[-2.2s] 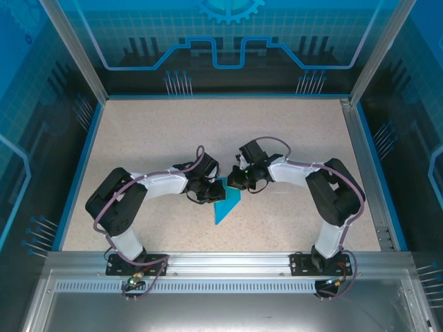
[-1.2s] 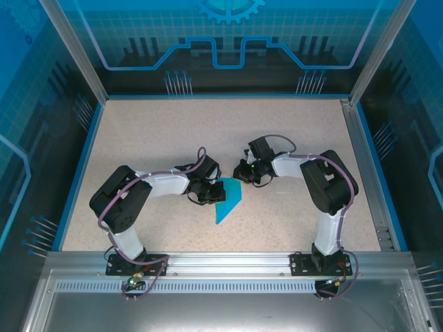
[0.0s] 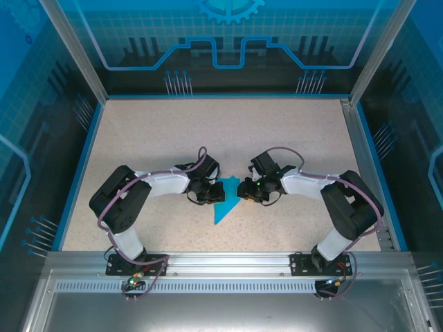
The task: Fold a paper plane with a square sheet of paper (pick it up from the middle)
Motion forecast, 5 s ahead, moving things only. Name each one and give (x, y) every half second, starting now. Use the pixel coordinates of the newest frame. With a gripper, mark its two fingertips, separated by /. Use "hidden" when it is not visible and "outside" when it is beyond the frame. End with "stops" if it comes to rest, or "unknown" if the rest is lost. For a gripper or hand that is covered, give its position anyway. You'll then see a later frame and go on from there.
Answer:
blue folded paper: (226, 195) (226, 195) (225, 195) (225, 195) (225, 194) (225, 194) (227, 193) (240, 190) (253, 186) (261, 184) (251, 189)
robot's left gripper: (221, 201)/(223, 201) (221, 201)/(222, 201) (221, 201)/(222, 201) (222, 201)/(223, 200) (220, 196)/(221, 196) (216, 195)/(218, 195) (216, 195)/(218, 195) (216, 195)/(218, 195) (204, 185)/(207, 184) (181, 187)/(188, 184) (171, 191)/(181, 185)
robot's right gripper: (239, 196)/(245, 198) (237, 197)/(243, 199) (233, 196)/(238, 198) (229, 191)/(235, 194) (227, 187)/(234, 190) (227, 189)/(234, 192) (225, 191)/(231, 194) (222, 191)/(225, 192) (234, 173)/(234, 173) (259, 180)/(259, 180) (227, 195)/(236, 191)

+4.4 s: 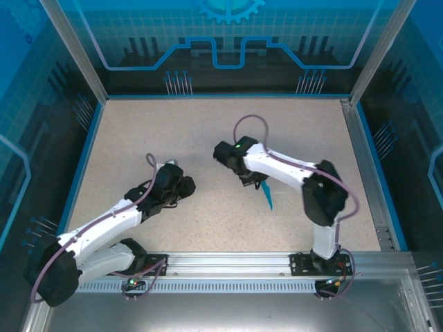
blue folded paper: (263, 183) (253, 188) (242, 193) (232, 197) (234, 196) stops
robot's left gripper: (185, 186)/(191, 183) (171, 190)/(180, 185) (177, 194)/(188, 189) (192, 191)/(203, 186) (194, 192)/(205, 187) (196, 193)/(207, 189) (198, 191)/(210, 186) (199, 190)/(211, 186) (202, 188)/(213, 184) (208, 190)/(219, 186) (215, 192)/(226, 189)
robot's right gripper: (262, 176)/(262, 176) (232, 193)/(238, 190) (233, 177)/(250, 177) (231, 179)/(241, 181) (234, 179)/(236, 180) (244, 180)/(249, 183) (247, 182)/(266, 184) (251, 189)/(263, 189) (243, 199)/(249, 200) stops

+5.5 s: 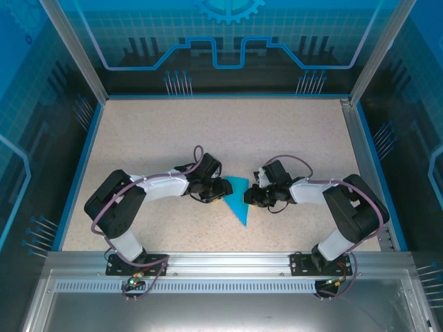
robot's left gripper: (220, 197)/(230, 194) (230, 194)/(236, 191) (233, 193)/(233, 193) (232, 193)/(233, 192) (232, 193)/(233, 193) (232, 193)/(232, 193) (226, 193)/(232, 190) (210, 186)/(222, 180) (212, 185)/(223, 179) (220, 186)/(228, 182) (222, 186)/(230, 182)
robot's right gripper: (244, 201)/(247, 202) (244, 201)/(247, 202) (244, 198)/(249, 200) (240, 208)/(251, 203) (235, 212)/(242, 207) (239, 211)/(243, 208) (241, 209)/(241, 209) (241, 210)/(241, 209) (243, 206)/(244, 205) (240, 202)/(241, 202) (239, 202)/(239, 202)

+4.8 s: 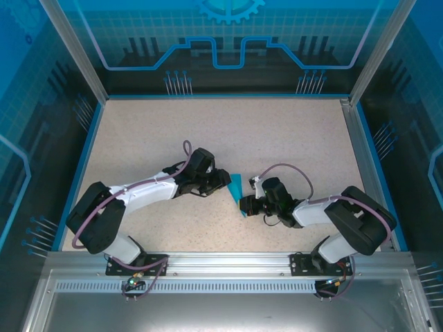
robot's left gripper: (221, 186)/(229, 182) (224, 187)/(232, 183) (229, 190)/(236, 186) (235, 187)/(242, 184) (237, 188)/(244, 184) (236, 190)/(244, 187) (236, 190)/(244, 186) (238, 188)/(246, 185) stops

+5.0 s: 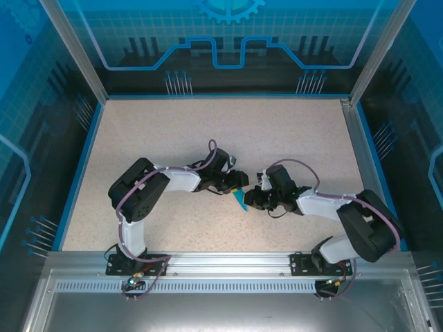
robot's right gripper: (243, 201)/(245, 202) (240, 204)/(240, 204) (242, 208)/(242, 208) (244, 211)/(245, 212) (244, 214)/(245, 214) (246, 219)/(248, 219) (248, 215)/(250, 216) (240, 204)/(242, 205) (239, 203)/(241, 204) (240, 206)/(242, 207) (244, 211)/(246, 212)

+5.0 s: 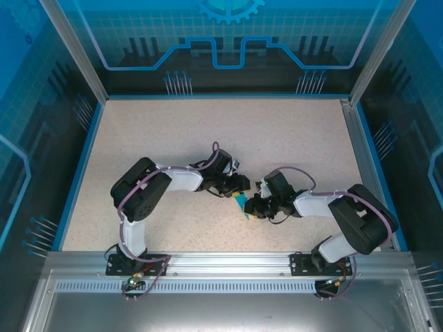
robot's left gripper: (242, 192)/(249, 189) (242, 192)/(250, 189) (242, 192)/(250, 189) (242, 192)/(251, 188) (238, 179)/(245, 177) (238, 185)/(244, 182) (235, 188)/(242, 185) (236, 188)/(242, 186) (229, 178)/(236, 175) (226, 175)/(233, 172) (229, 167)/(236, 165)
robot's right gripper: (244, 211)/(246, 212) (249, 218)/(252, 219) (240, 202)/(243, 203) (241, 206)/(243, 206) stops

